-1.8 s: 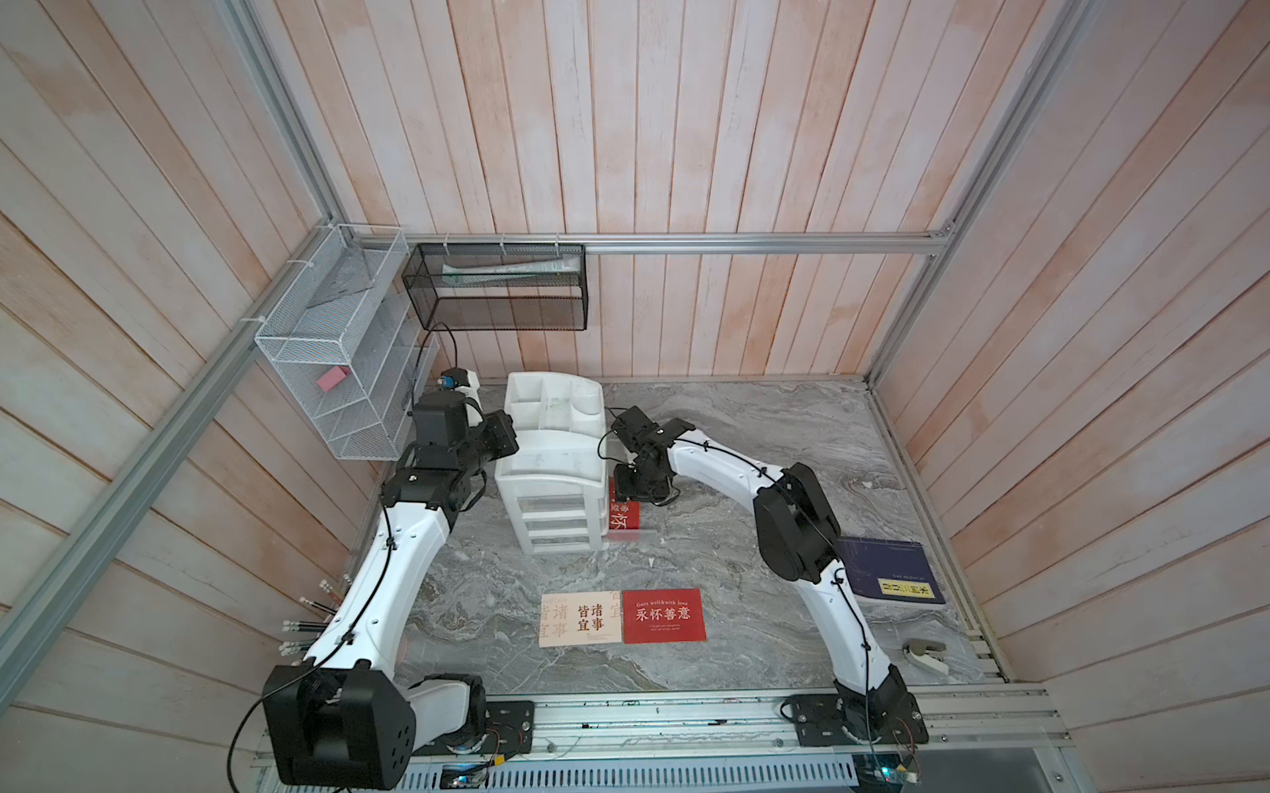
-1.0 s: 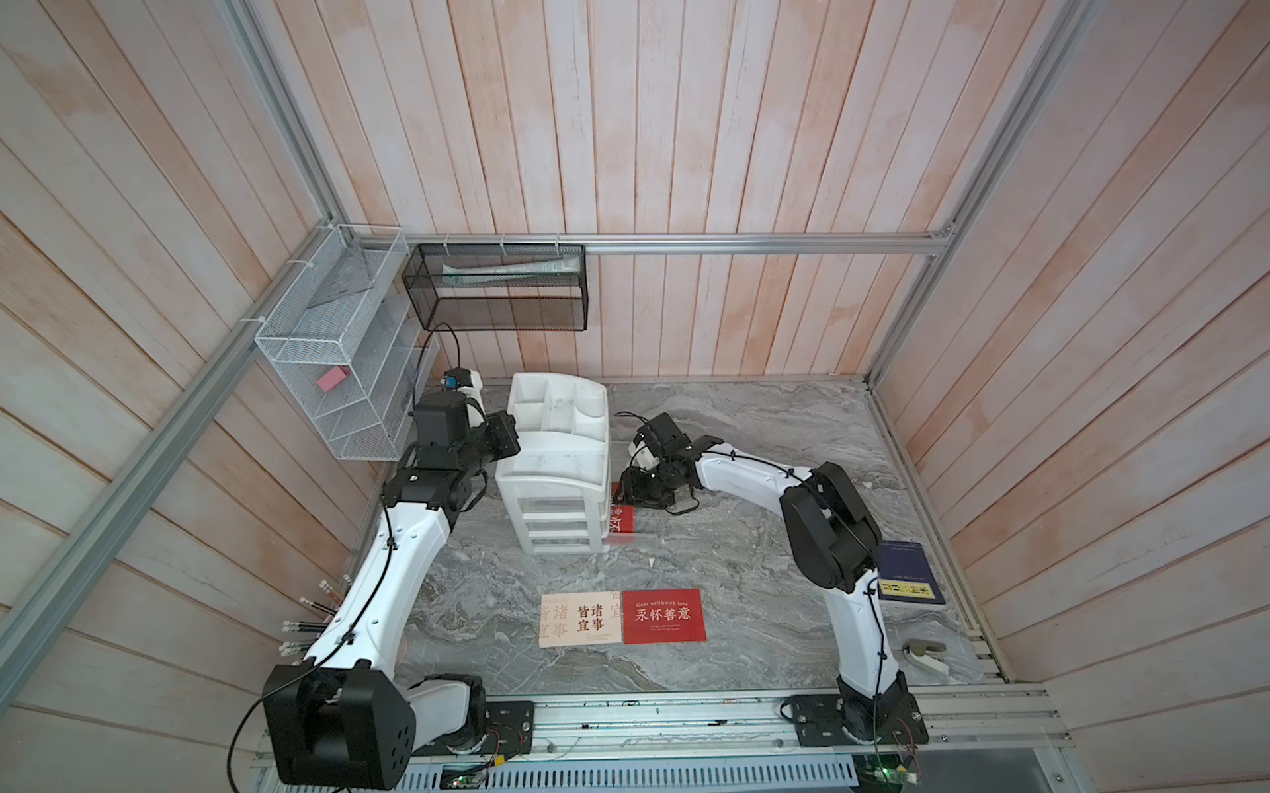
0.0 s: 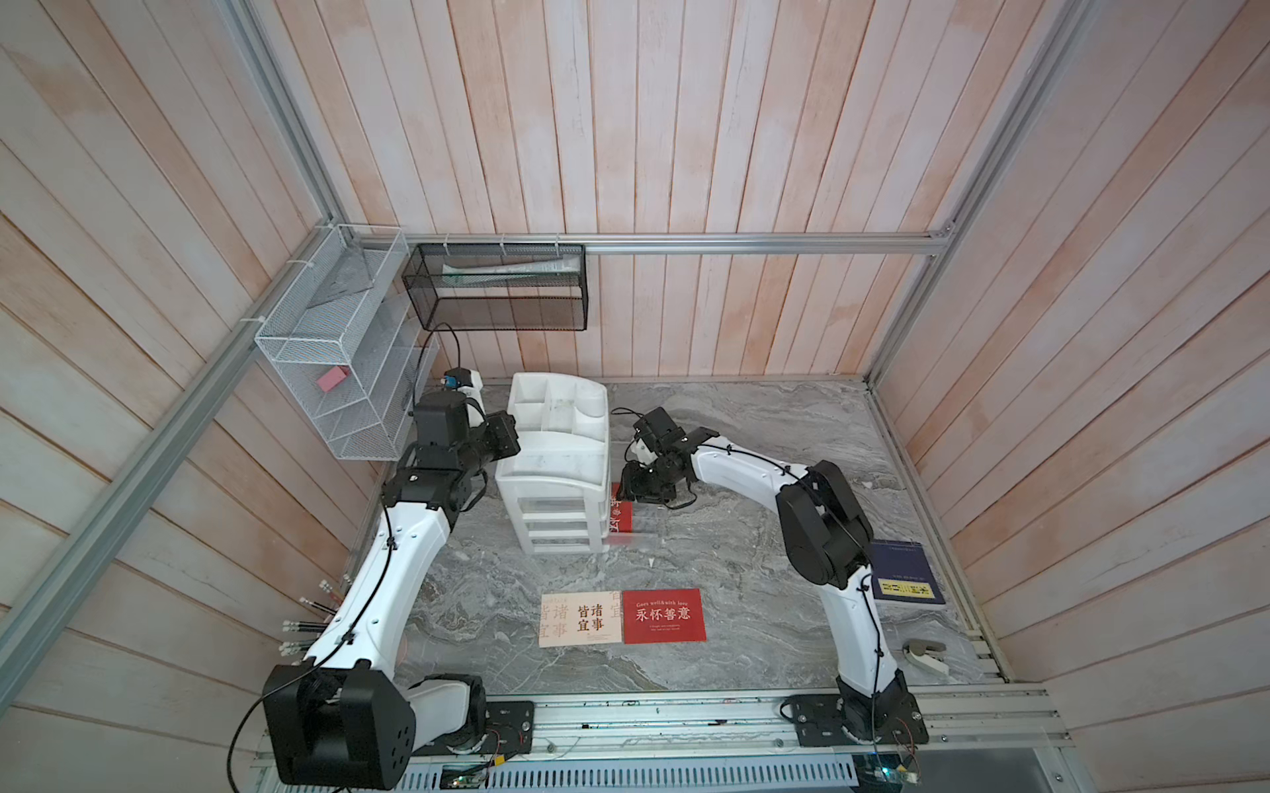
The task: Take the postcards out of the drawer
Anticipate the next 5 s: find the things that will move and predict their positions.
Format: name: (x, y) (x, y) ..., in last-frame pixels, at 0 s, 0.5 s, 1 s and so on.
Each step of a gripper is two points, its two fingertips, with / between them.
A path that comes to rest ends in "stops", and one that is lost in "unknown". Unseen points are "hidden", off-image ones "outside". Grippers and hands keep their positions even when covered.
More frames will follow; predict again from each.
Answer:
red postcard with large white characters: (617, 506) (617, 506) (613, 505) (612, 501) (621, 493) (642, 474) (652, 465) (656, 464) (664, 464) (672, 464) (681, 464)
white plastic drawer organizer: (556, 462) (556, 462) (556, 462) (555, 462) (552, 464) (545, 462) (545, 460) (555, 446) (559, 441) stops
robot's left gripper: (510, 421)/(512, 420) (510, 421)/(512, 420) (510, 421)/(512, 420) (510, 421)/(512, 420) (508, 422)/(511, 421) (501, 416)/(504, 415) (500, 419)/(502, 418) (509, 405)/(511, 404) (508, 383)/(520, 380) (505, 369)/(520, 367) (581, 394)/(599, 402)
robot's right gripper: (618, 497)/(637, 499) (613, 502)/(631, 504) (608, 502)/(623, 505) (612, 502)/(617, 504) (623, 497)/(624, 497) (655, 465)/(656, 465) (661, 461)/(662, 461) (666, 460)/(666, 460) (669, 465)/(669, 465) (677, 456)/(678, 456) (698, 454)/(699, 454)

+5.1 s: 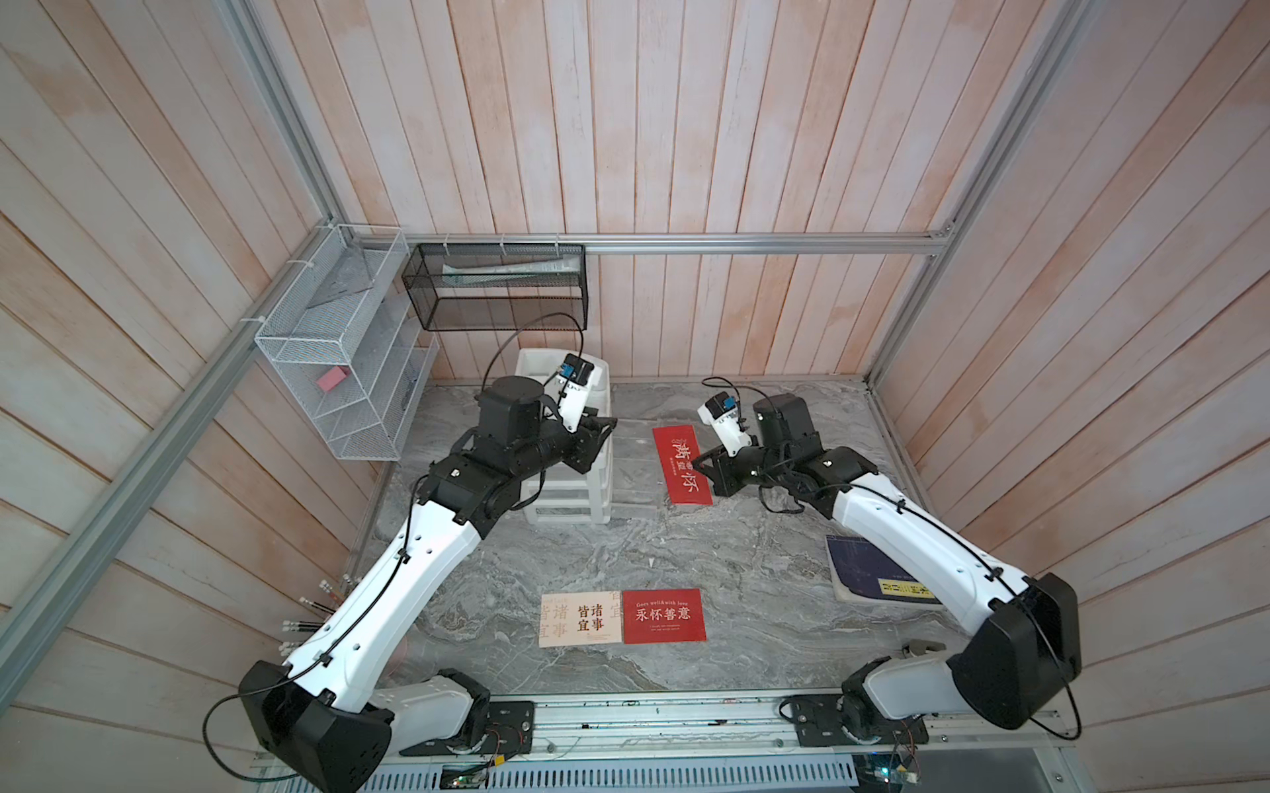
red postcard with large white characters: (683, 464) (664, 494) (660, 504) (659, 512) (657, 513) (654, 507) (658, 471) (669, 424) (685, 431) stops
robot's left gripper: (597, 412)/(614, 421) (620, 453)/(634, 467) (634, 470)/(645, 485) (636, 475)/(647, 490) (639, 489)/(645, 499) (643, 494)/(643, 494) (645, 458)/(645, 458) (652, 415)/(652, 415) (664, 426)/(664, 426) (663, 424)/(663, 424) (648, 418)/(658, 421)
robot's right gripper: (694, 464)/(694, 464) (676, 496)/(677, 496) (671, 504)/(671, 503) (671, 511)/(671, 510) (669, 510)/(670, 510) (667, 511)/(668, 503) (710, 453)/(722, 442) (717, 448)/(731, 442) (707, 443)/(713, 439) stops

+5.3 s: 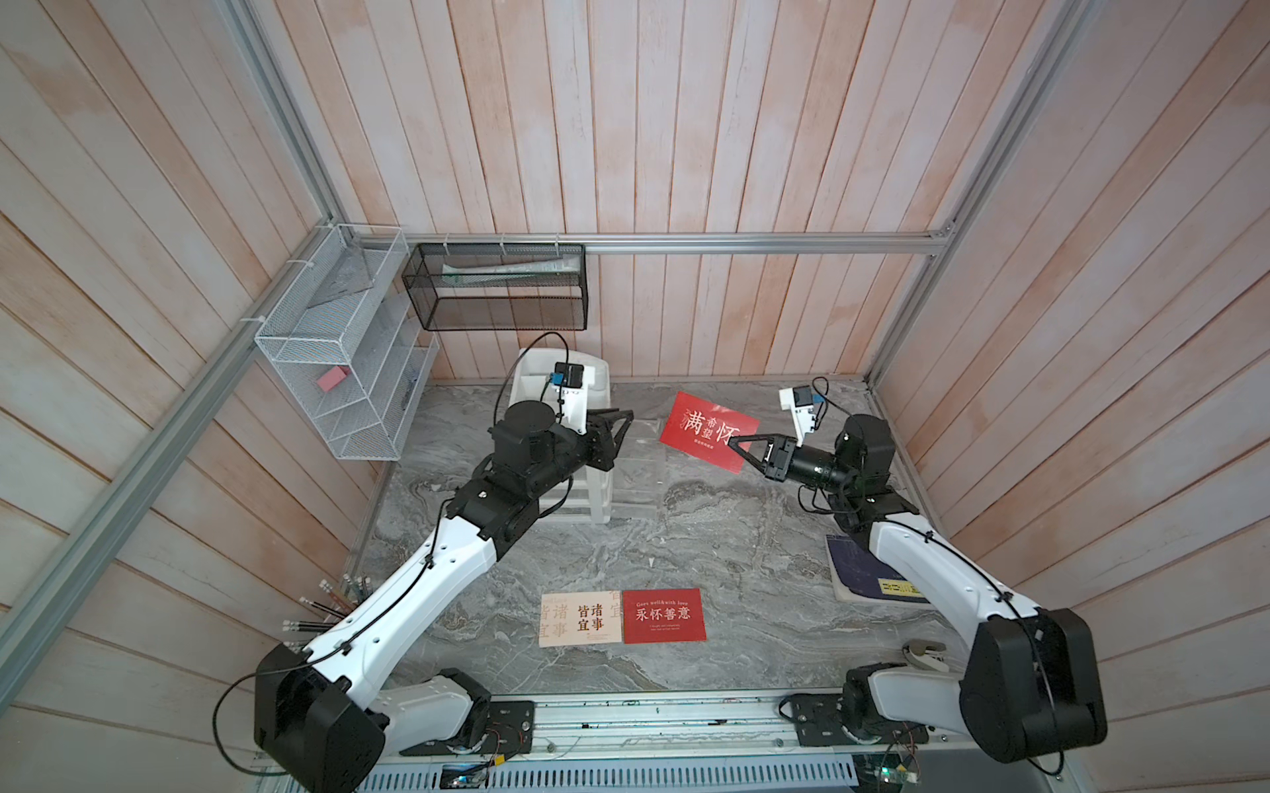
red postcard with large white characters: (710, 432) (728, 525) (742, 569) (740, 597) (742, 605) (742, 606) stops
robot's left gripper: (618, 411)/(631, 414) (529, 404)/(543, 404) (517, 426)/(532, 426) (519, 429)/(533, 430) (519, 429)/(533, 429) (520, 429)/(534, 429) (519, 429)/(533, 429) (519, 429)/(534, 429) (502, 396)/(517, 395) stops
robot's right gripper: (730, 441)/(730, 441) (747, 526)/(747, 526) (758, 567)/(759, 567) (757, 592)/(757, 592) (760, 600)/(764, 600) (765, 598)/(775, 601) (774, 598)/(788, 601) (759, 574)/(772, 578) (727, 521)/(736, 525) (711, 483)/(718, 486) (707, 482)/(714, 485)

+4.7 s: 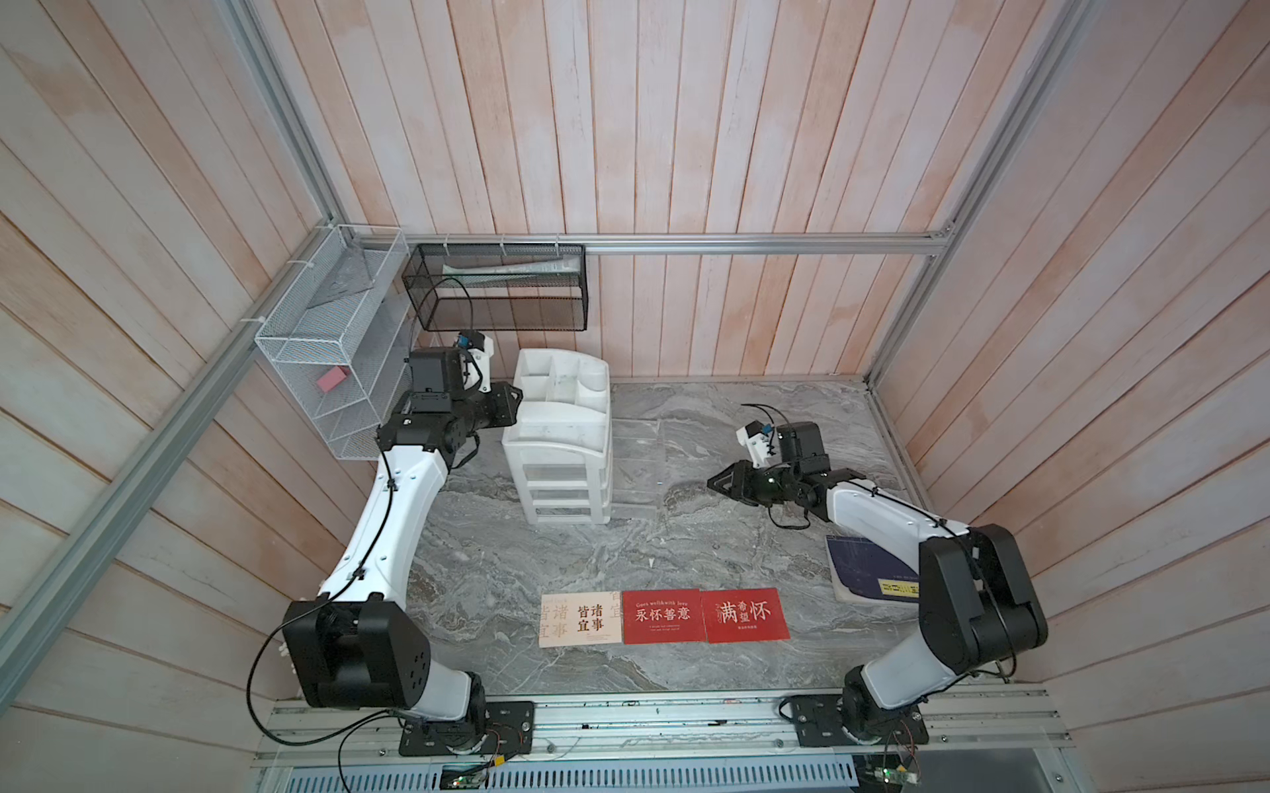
white plastic drawer organizer: (560, 436) (560, 436) (558, 436) (558, 436) (558, 438) (569, 440) (584, 438) (597, 435) (610, 432) (623, 429) (626, 429)
robot's left gripper: (509, 395)/(521, 394) (512, 398)/(522, 397) (514, 394)/(519, 393) (515, 392)/(519, 392) (516, 396)/(519, 395) (528, 398)/(532, 397) (546, 395)/(550, 395) (558, 390)/(562, 390) (567, 389)/(572, 389) (590, 385)/(595, 384) (590, 389)/(598, 388)
robot's right gripper: (709, 483)/(716, 486) (705, 480)/(711, 483) (695, 473)/(702, 476) (672, 468)/(677, 471) (647, 462)/(652, 464) (631, 462)/(636, 465) (632, 452)/(636, 455) (641, 443)/(645, 446) (652, 435)/(656, 439) (665, 429)/(669, 433) (668, 428)/(671, 433)

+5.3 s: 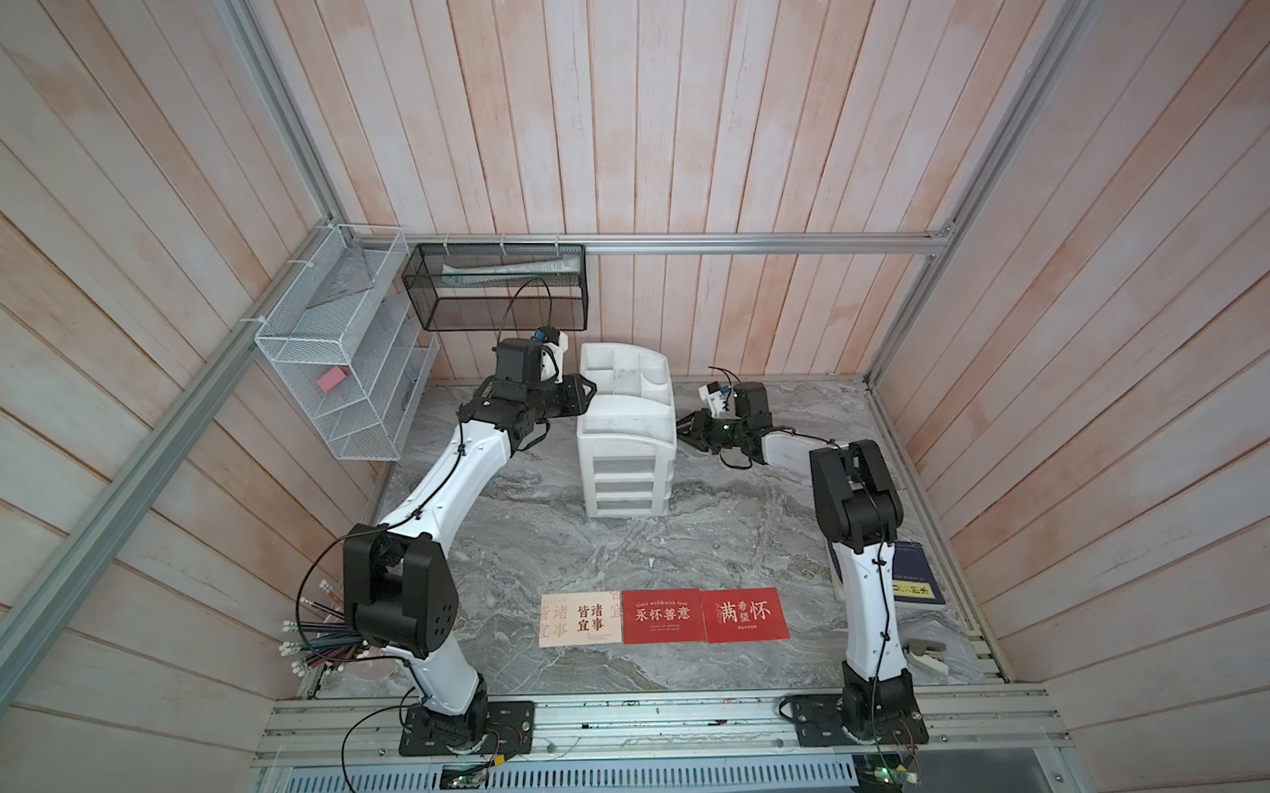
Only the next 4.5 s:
robot's left gripper: (581, 390)/(595, 388) (551, 383)/(569, 380) (512, 356)/(545, 357) (481, 356)/(536, 356) (464, 427)/(514, 418) (444, 489)/(490, 474) (459, 481)/(505, 476) stops
robot's right gripper: (666, 428)/(671, 433) (682, 413)/(689, 418) (722, 408)/(743, 414) (798, 409)/(831, 416) (832, 445)/(874, 461) (836, 464)/(883, 478) (828, 481)/(876, 490) (818, 478)/(865, 483) (820, 476)/(867, 482) (810, 478)/(857, 481)

